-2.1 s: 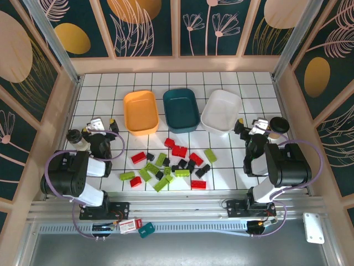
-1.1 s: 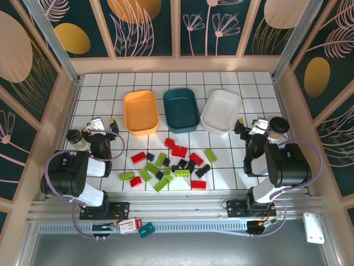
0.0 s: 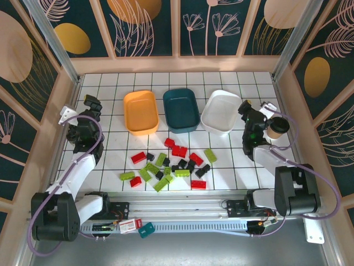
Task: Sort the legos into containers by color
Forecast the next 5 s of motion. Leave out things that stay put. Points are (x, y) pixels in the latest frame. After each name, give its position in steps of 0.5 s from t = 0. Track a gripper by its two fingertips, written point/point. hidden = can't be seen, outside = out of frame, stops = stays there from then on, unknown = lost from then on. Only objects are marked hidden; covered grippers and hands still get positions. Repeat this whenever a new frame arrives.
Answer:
orange container: (141, 112) (141, 112) (145, 113) (148, 114) (150, 114) (151, 115) (151, 115) (150, 115) (149, 115) stops
long green lego brick: (210, 155) (210, 155) (210, 155) (210, 155) (210, 155) (210, 155) hidden (217, 116) (210, 117) stops
robot's left gripper: (75, 115)/(86, 98) (118, 114)/(130, 106) (150, 110)/(162, 107) (162, 112)/(173, 110) (159, 105)/(173, 103) (148, 116)/(163, 113) (143, 118)/(158, 115) (138, 122)/(154, 119) (132, 126)/(149, 122) (122, 132)/(139, 126) (128, 149)/(144, 144)
robot's right gripper: (250, 103)/(265, 113) (213, 111)/(228, 115) (204, 125)/(219, 126) (206, 127)/(221, 129) (206, 143)/(219, 143) (204, 154)/(217, 153) (207, 150)/(212, 150) (218, 109)/(223, 111) (206, 112)/(211, 113) (208, 111)/(219, 113) (207, 120)/(218, 121)

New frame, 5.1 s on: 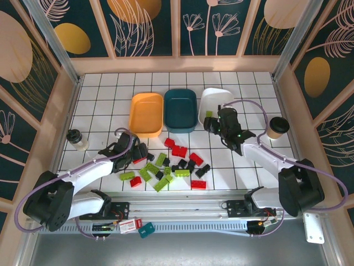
long red lego brick: (138, 157) hidden hidden hidden hidden hidden (144, 117) stops
robot's left gripper: (128, 153)/(143, 149) (130, 156)/(143, 152) (135, 154)/(139, 152) (137, 139)/(142, 138) (140, 114)/(145, 112) (136, 107)/(153, 101) (130, 126)/(146, 120) (127, 136)/(143, 130) (127, 138)/(143, 132) (127, 138)/(143, 132) (124, 138)/(140, 131)
robot's right gripper: (208, 121)/(219, 122) (209, 123)/(220, 125) (209, 124)/(220, 126) (210, 123)/(221, 124) (208, 127)/(219, 128) (205, 134)/(216, 134) (199, 148)/(210, 147) (200, 164)/(212, 164) (202, 167)/(211, 167) (206, 158)/(212, 158) (181, 112)/(187, 112)

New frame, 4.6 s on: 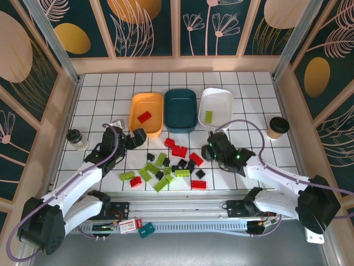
long red lego brick: (199, 185) (199, 185) (199, 185) (199, 185) hidden hidden hidden hidden (147, 115) (147, 122) (147, 126)
robot's left gripper: (126, 138)/(142, 132) (124, 139)/(140, 132) (123, 142)/(138, 135) (124, 144)/(139, 136) (124, 145)/(140, 138) (124, 146)/(140, 139) (124, 146)/(140, 139) (121, 144)/(137, 136) (116, 148)/(132, 139) (116, 156)/(131, 147) (121, 168)/(137, 162)
robot's right gripper: (205, 150)/(211, 150) (179, 110)/(184, 109) (178, 109)/(189, 108) (191, 160)/(205, 157) (190, 186)/(207, 181) (191, 187)/(208, 182) (192, 184)/(205, 180) (183, 160)/(195, 157) (145, 115)/(156, 112) (144, 116)/(159, 112) (158, 124)/(173, 121)

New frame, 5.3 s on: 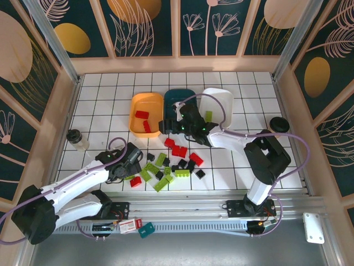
long green lego brick: (127, 176) hidden hidden hidden hidden (219, 113) stops
robot's left gripper: (118, 173)/(134, 167) (122, 176)/(136, 172) (129, 163)/(140, 159) (170, 116)/(182, 114) (205, 100)/(215, 98) (196, 95)/(212, 91) (139, 104)/(159, 100) (109, 110)/(130, 102) (111, 112)/(132, 105) (112, 112)/(133, 105) (115, 113)/(136, 106)
robot's right gripper: (161, 124)/(175, 121) (166, 123)/(180, 121) (173, 121)/(188, 120) (202, 118)/(218, 120) (212, 122)/(228, 125) (209, 126)/(224, 128) (164, 159)/(176, 150) (133, 181)/(139, 167) (132, 187)/(135, 170) (135, 188)/(137, 175) (135, 184)/(136, 178)

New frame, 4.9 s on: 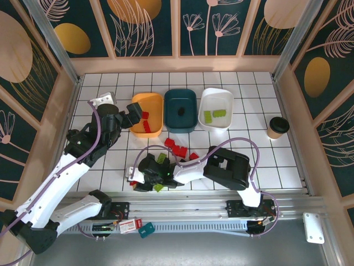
short red lego brick: (135, 181) (141, 172) (151, 137) hidden (154, 121) stops
small black lego brick: hidden hidden (200, 174) (200, 174) (200, 174) (200, 174) hidden hidden hidden hidden (178, 116)
robot's left gripper: (115, 113)/(135, 106) (115, 114)/(136, 107) (114, 120)/(135, 113) (114, 126)/(134, 119) (121, 129)/(141, 123) (139, 142)/(155, 138) (141, 146)/(158, 143) (139, 144)/(157, 141) (117, 137)/(136, 130) (117, 141)/(136, 134) (127, 144)/(144, 140)
robot's right gripper: (135, 186)/(136, 177) (141, 176)/(143, 170) (149, 142)/(152, 139) (143, 120)/(151, 115) (154, 120)/(166, 115) (187, 149)/(200, 146) (194, 171)/(206, 169) (197, 175)/(206, 173) (200, 160)/(206, 159) (187, 116)/(192, 116) (176, 109)/(188, 108)

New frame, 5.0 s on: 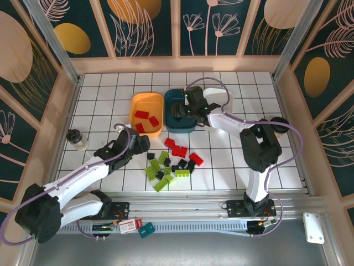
small black lego brick: (151, 156) hidden hidden hidden hidden (190, 114) stops
short red lego brick: (169, 143) (169, 143) (169, 143) (169, 143) (169, 143) (169, 143) (169, 143) (169, 143) hidden (164, 134) hidden
robot's left gripper: (128, 144)/(145, 140) (144, 152)/(158, 151) (148, 154)/(154, 154) (161, 128)/(165, 127) (179, 105)/(183, 105) (177, 100)/(192, 98) (155, 115)/(172, 113) (128, 145)/(145, 140) (126, 150)/(143, 144) (124, 150)/(141, 144) (122, 151)/(140, 145)
robot's right gripper: (176, 109)/(188, 108) (187, 121)/(200, 121) (192, 123)/(205, 123) (198, 130)/(212, 130) (205, 141)/(217, 142) (202, 149)/(214, 149) (184, 151)/(197, 148) (165, 144)/(176, 139) (164, 145)/(174, 141) (161, 137)/(164, 135) (157, 134)/(167, 130)

